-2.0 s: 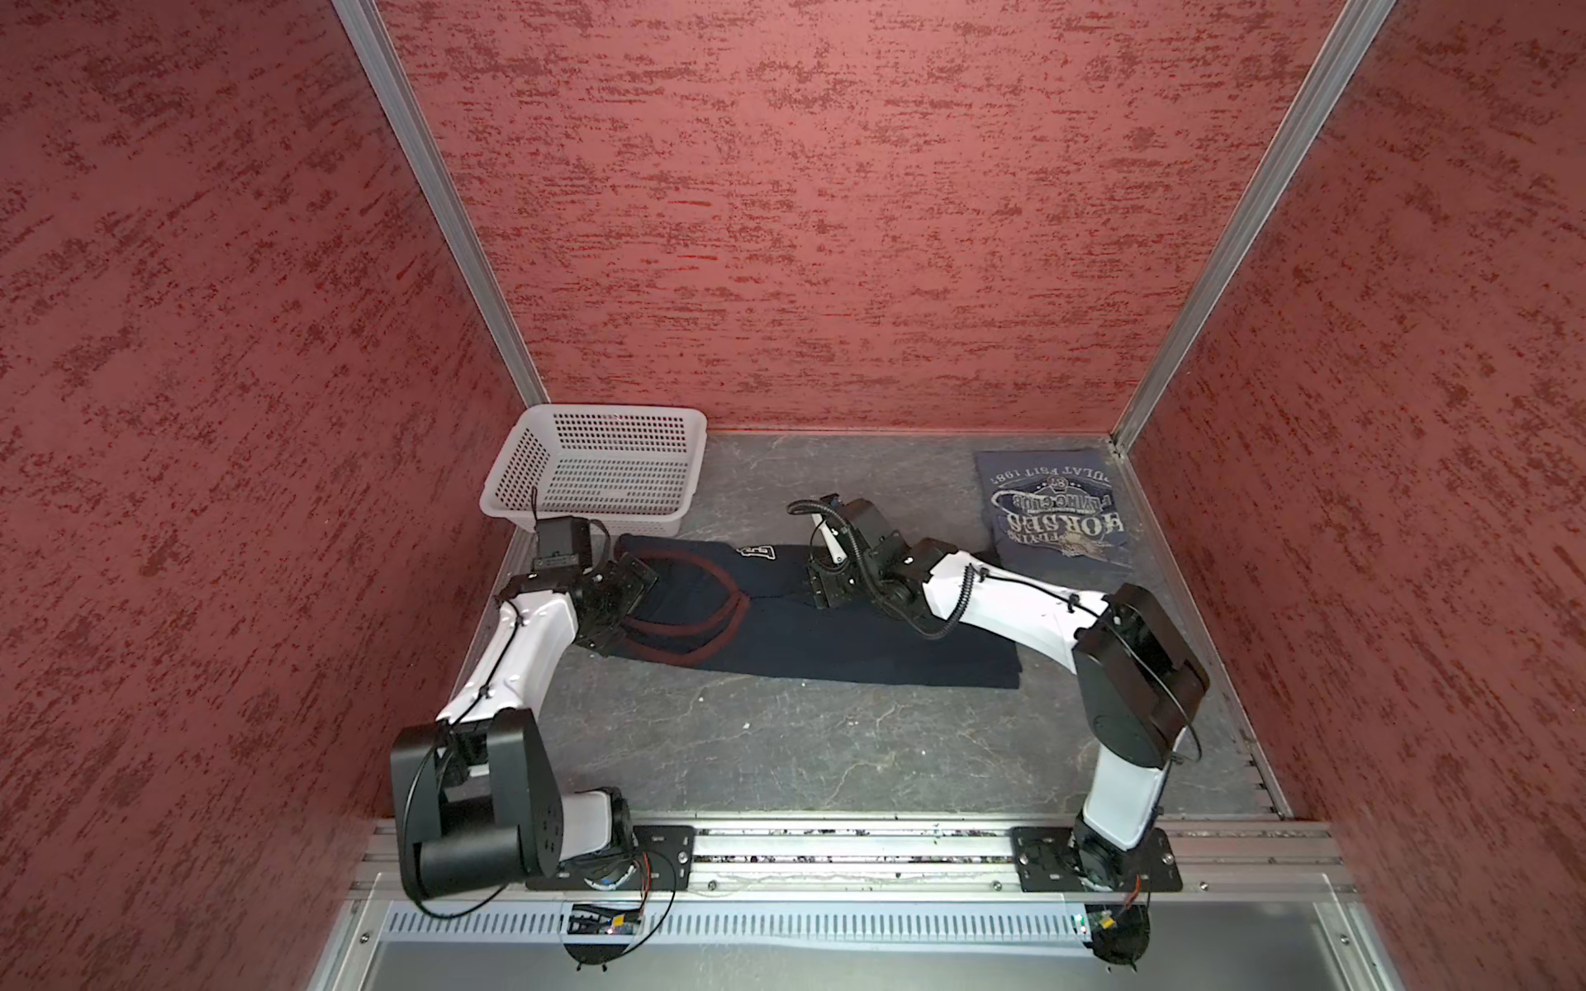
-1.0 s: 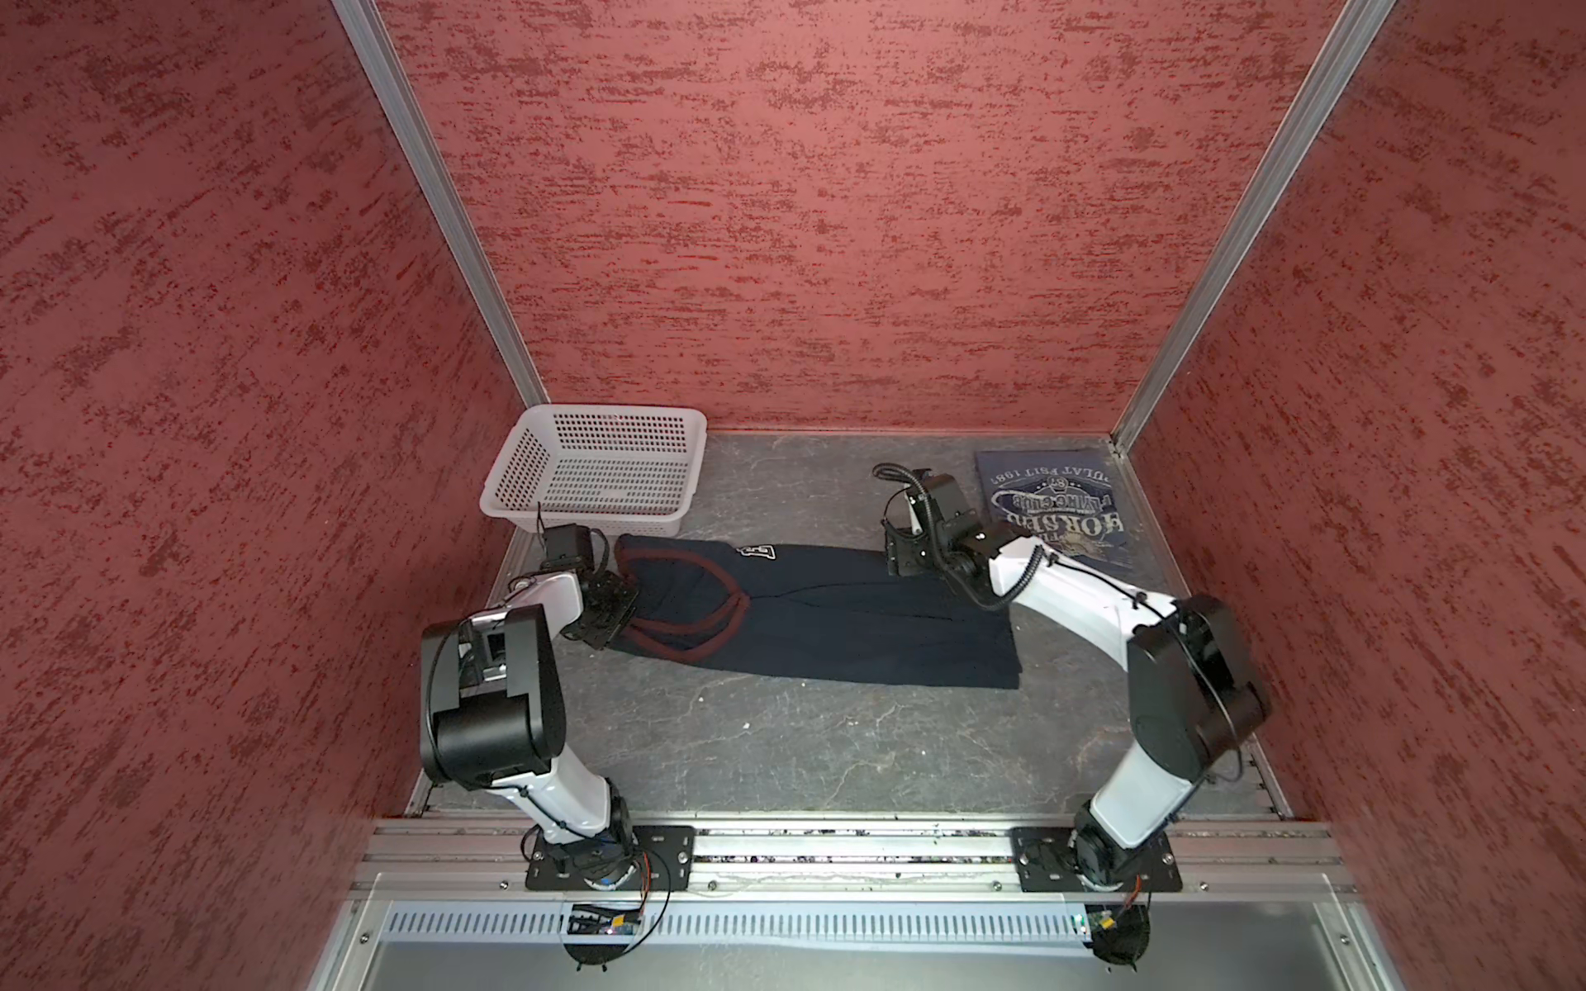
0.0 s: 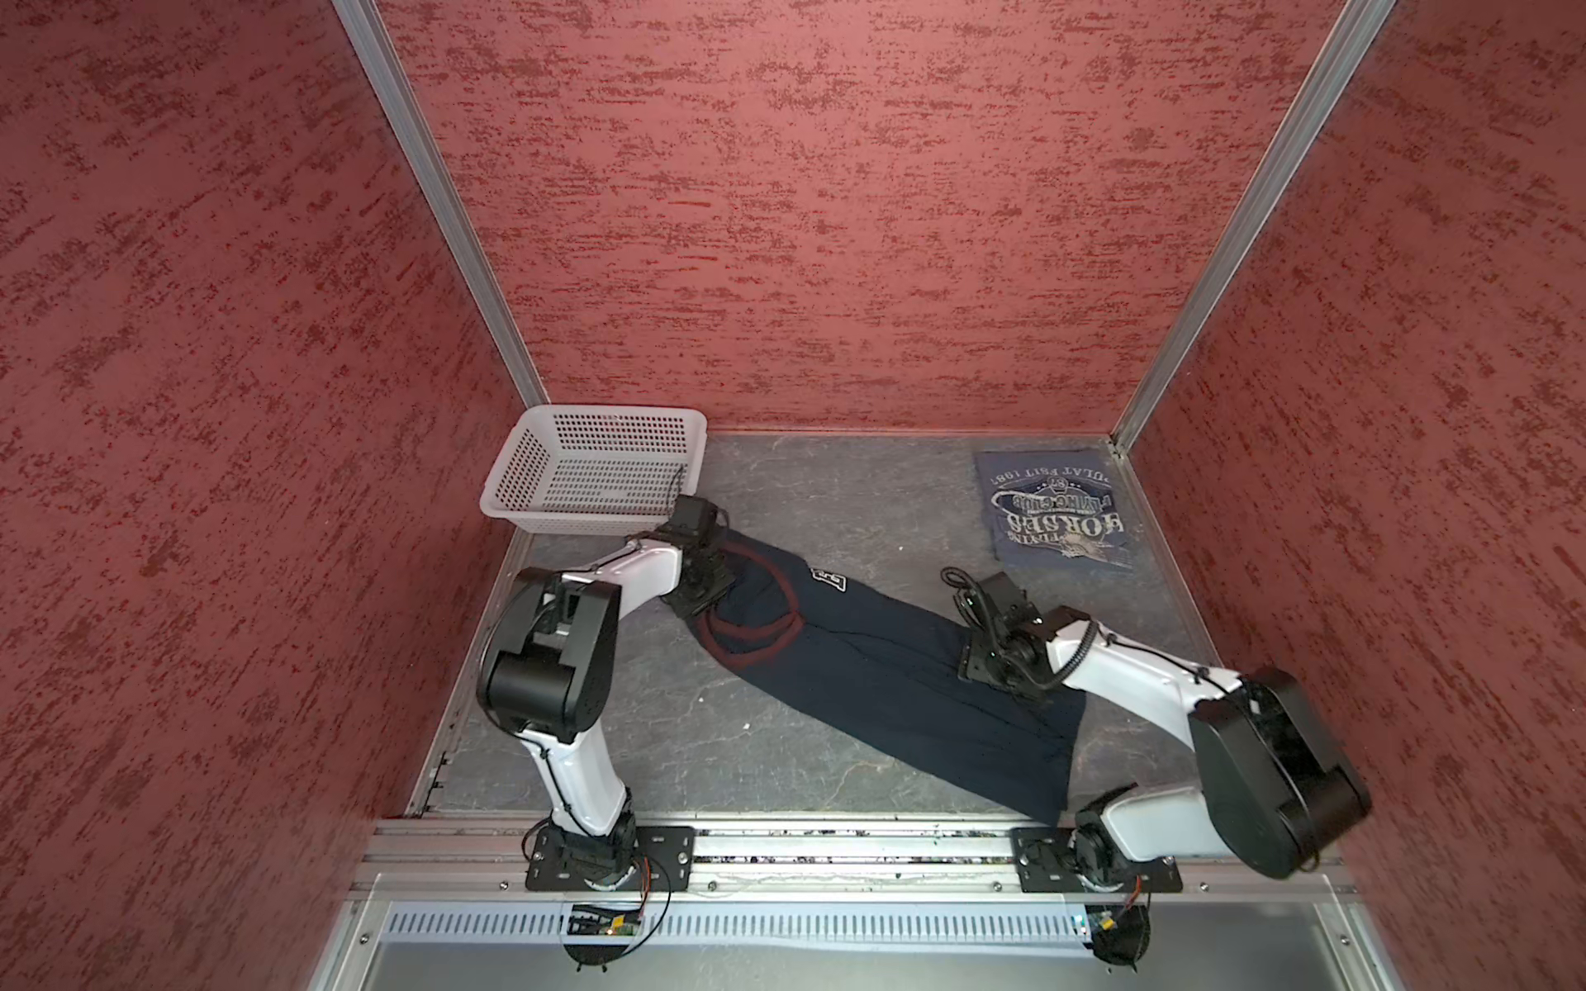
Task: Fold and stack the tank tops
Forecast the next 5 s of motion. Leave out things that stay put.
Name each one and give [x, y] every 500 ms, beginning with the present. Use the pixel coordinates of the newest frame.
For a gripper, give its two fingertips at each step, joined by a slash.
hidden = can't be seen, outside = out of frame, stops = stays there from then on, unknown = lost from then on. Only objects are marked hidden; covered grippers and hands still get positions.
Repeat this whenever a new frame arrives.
navy number 23 tank top with red trim: [892, 671] [917, 652] [882, 654] [875, 655] [875, 656] [868, 649] [850, 629] [850, 629] [850, 629] [849, 585] [848, 546]
robot's left gripper: [709, 600]/[715, 595] [778, 525]/[787, 522] [761, 492]/[784, 486] [765, 487]/[811, 479] [782, 570]/[830, 559] [801, 572]/[837, 564] [766, 593]/[816, 585] [744, 765]/[798, 760] [769, 799]/[802, 793] [817, 685]/[821, 684] [803, 536]/[806, 535]
robot's right gripper: [966, 667]/[1007, 678] [977, 696]/[1016, 718] [917, 714]/[954, 733] [930, 699]/[971, 715] [949, 703]/[993, 713] [913, 727]/[953, 733] [907, 736]/[945, 745] [926, 800]/[960, 807] [917, 799]/[934, 803] [911, 698]/[911, 698] [910, 541]/[910, 541]

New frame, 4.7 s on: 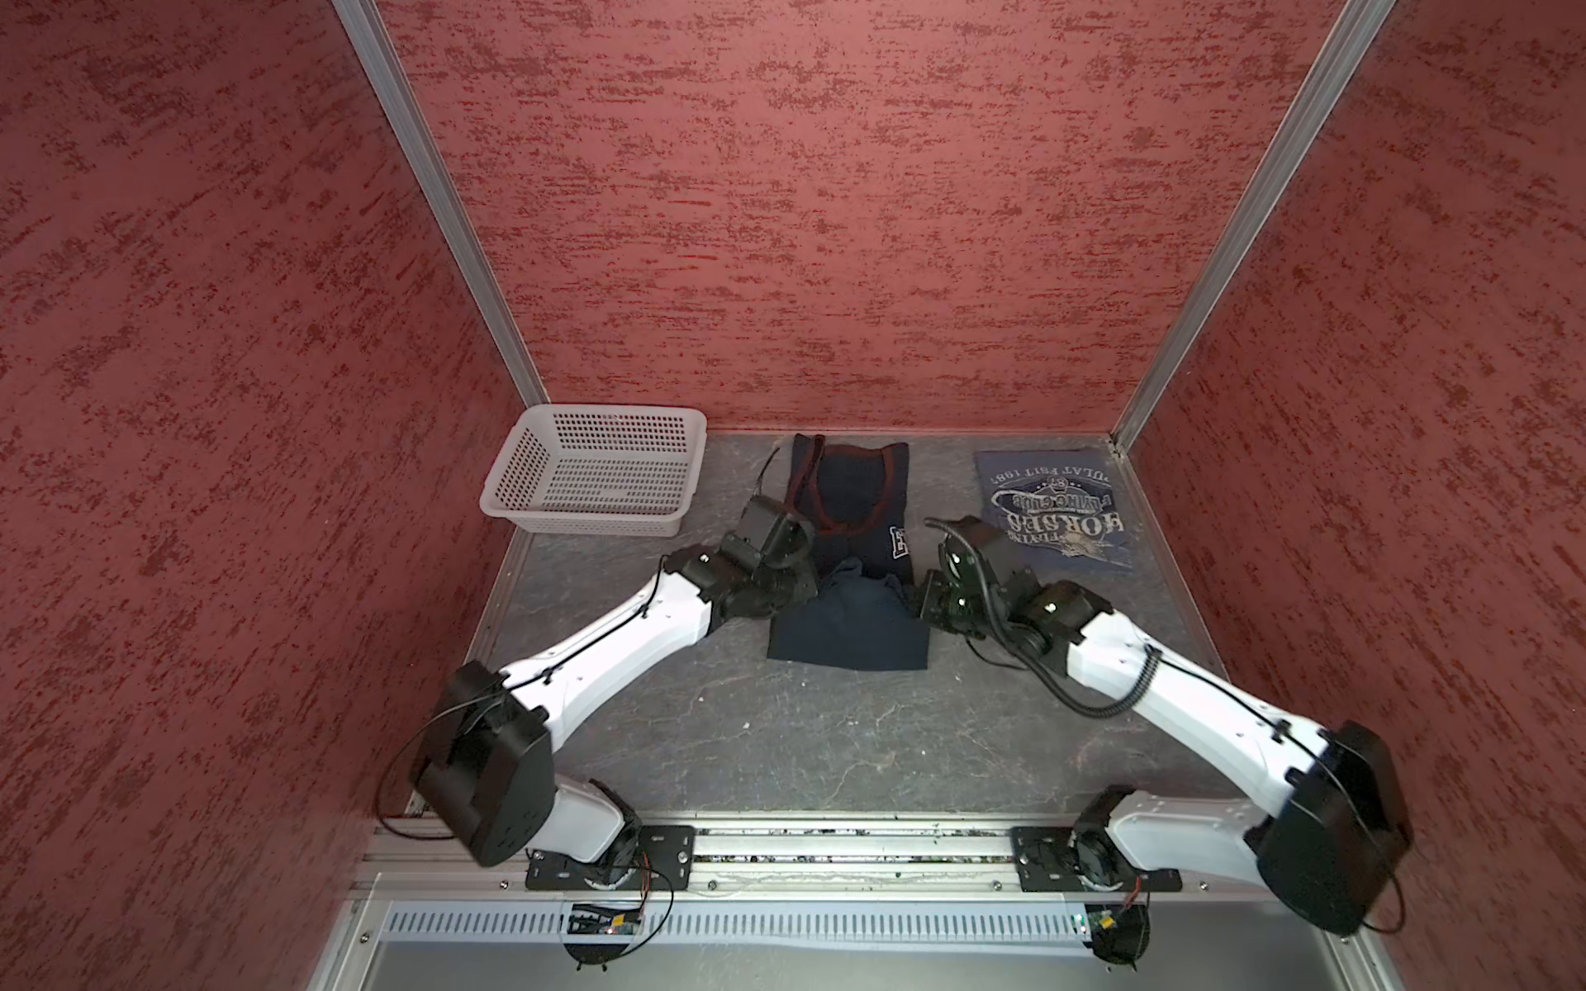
navy number 23 tank top with red trim: [848, 555] [848, 540] [848, 540] [848, 540] [848, 540] [848, 547] [835, 574] [823, 579] [821, 562] stops
robot's left gripper: [810, 592]/[813, 590] [803, 527]/[809, 524] [766, 543]/[807, 523] [747, 655]/[790, 636] [777, 630]/[802, 618] [797, 635]/[798, 634] [787, 615]/[789, 615] [760, 559]/[761, 558] [761, 513]/[761, 512] [763, 502]/[784, 476] [734, 532]/[775, 505]
robot's right gripper: [915, 604]/[915, 604] [908, 530]/[908, 530] [904, 535]/[944, 545] [924, 631]/[960, 647] [896, 621]/[921, 633] [905, 627]/[905, 627] [920, 601]/[920, 601] [877, 541]/[877, 541] [877, 502]/[877, 502] [888, 482]/[909, 498] [863, 516]/[900, 527]

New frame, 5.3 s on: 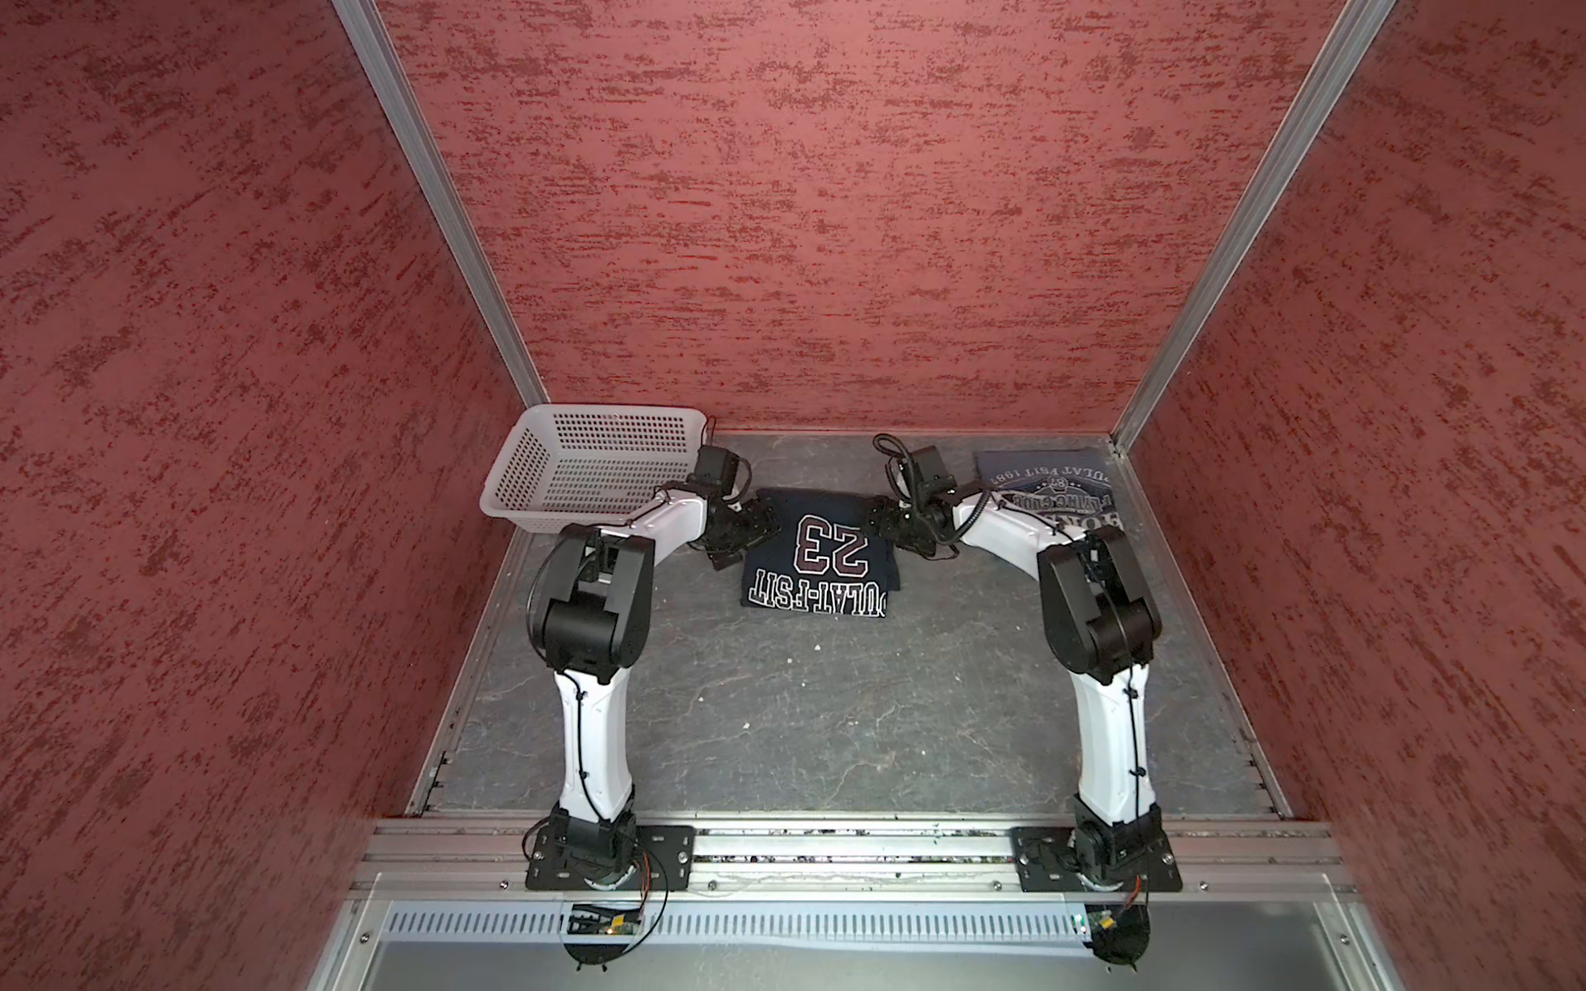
navy number 23 tank top with red trim: [820, 552] [847, 556] [907, 534] [981, 523] [954, 539] [954, 519] [971, 505] [975, 511] [991, 510] [1018, 505] [1046, 500]
folded blue-gray printed tank top: [1053, 508] [1053, 508] [1053, 508] [1053, 508] [1010, 508] [989, 516] [980, 519] hidden hidden hidden hidden
robot's left gripper: [744, 555]/[784, 531] [780, 555]/[807, 540] [861, 544]/[862, 543] [958, 500]/[960, 499] [925, 542]/[927, 541] [888, 520]/[890, 519] [929, 501]/[931, 499] [902, 517]/[931, 494] [827, 533]/[877, 510] [728, 595]/[776, 568] [697, 600]/[744, 570]
robot's right gripper: [864, 528]/[902, 539] [867, 540]/[890, 548] [945, 517]/[948, 518] [1039, 496]/[1043, 497] [1000, 528]/[1003, 529] [973, 493]/[976, 494] [1016, 476]/[1019, 477] [1018, 469]/[1059, 480] [955, 504]/[1008, 508] [923, 539]/[971, 533] [991, 520]/[1040, 524]

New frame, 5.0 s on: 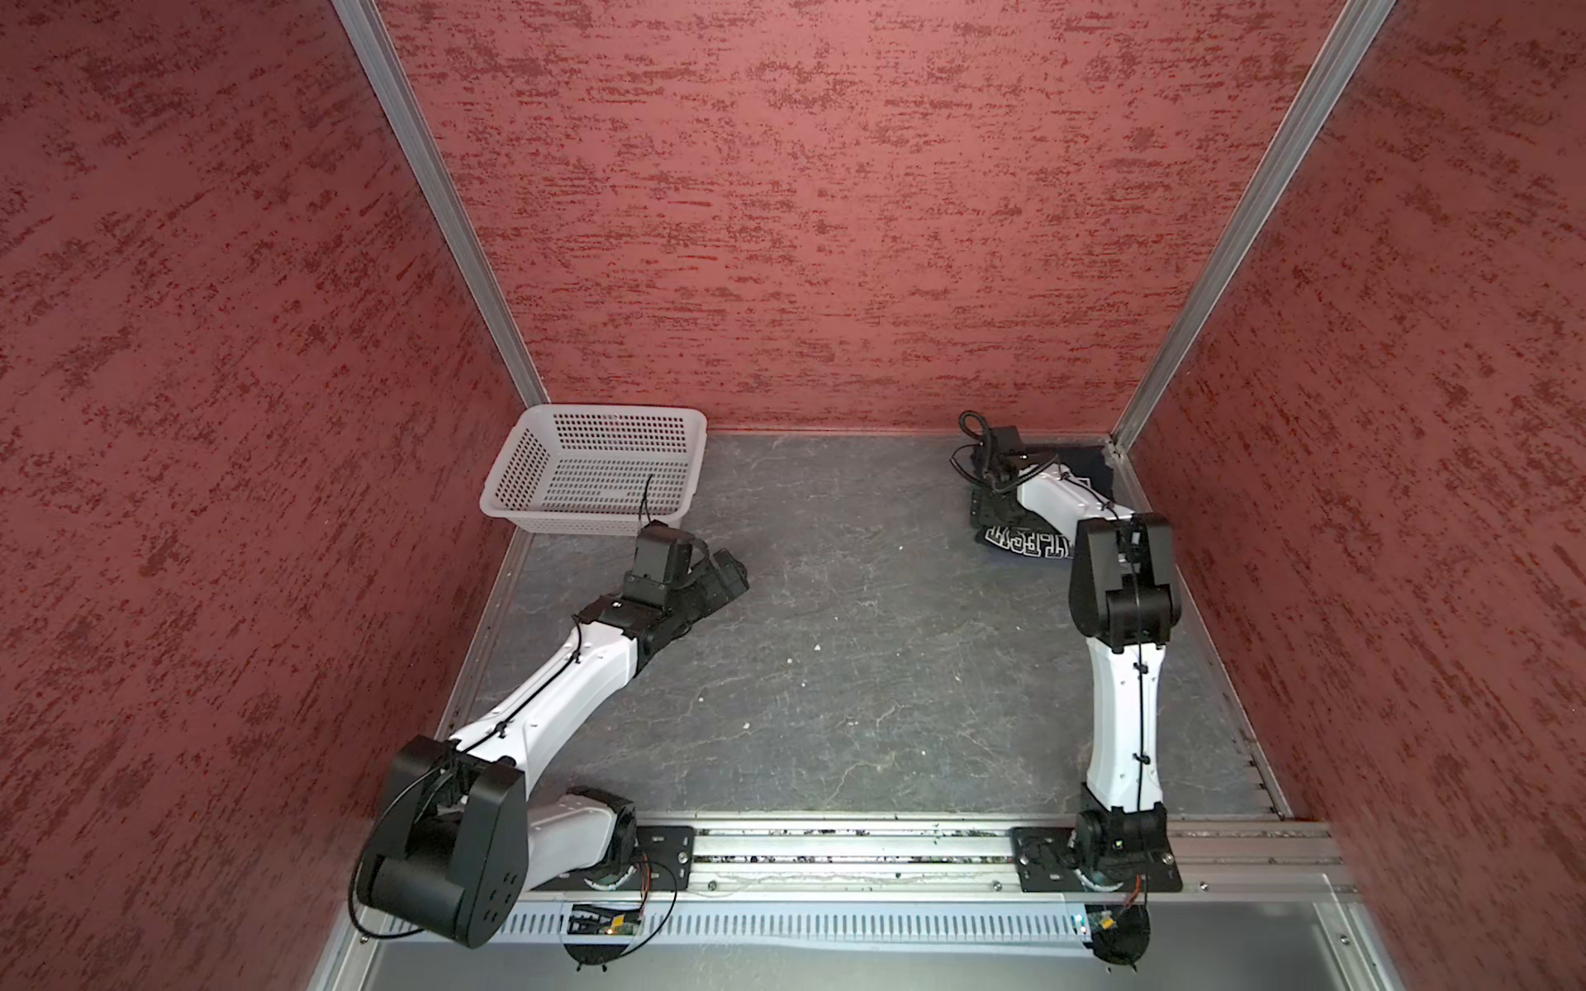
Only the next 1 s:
robot's left gripper: [697, 600]/[744, 570] [674, 597]/[723, 566] [601, 594]/[662, 572]
robot's right gripper: [991, 520]/[1040, 524] [1011, 513]/[1062, 520] [1016, 559]/[1077, 566]

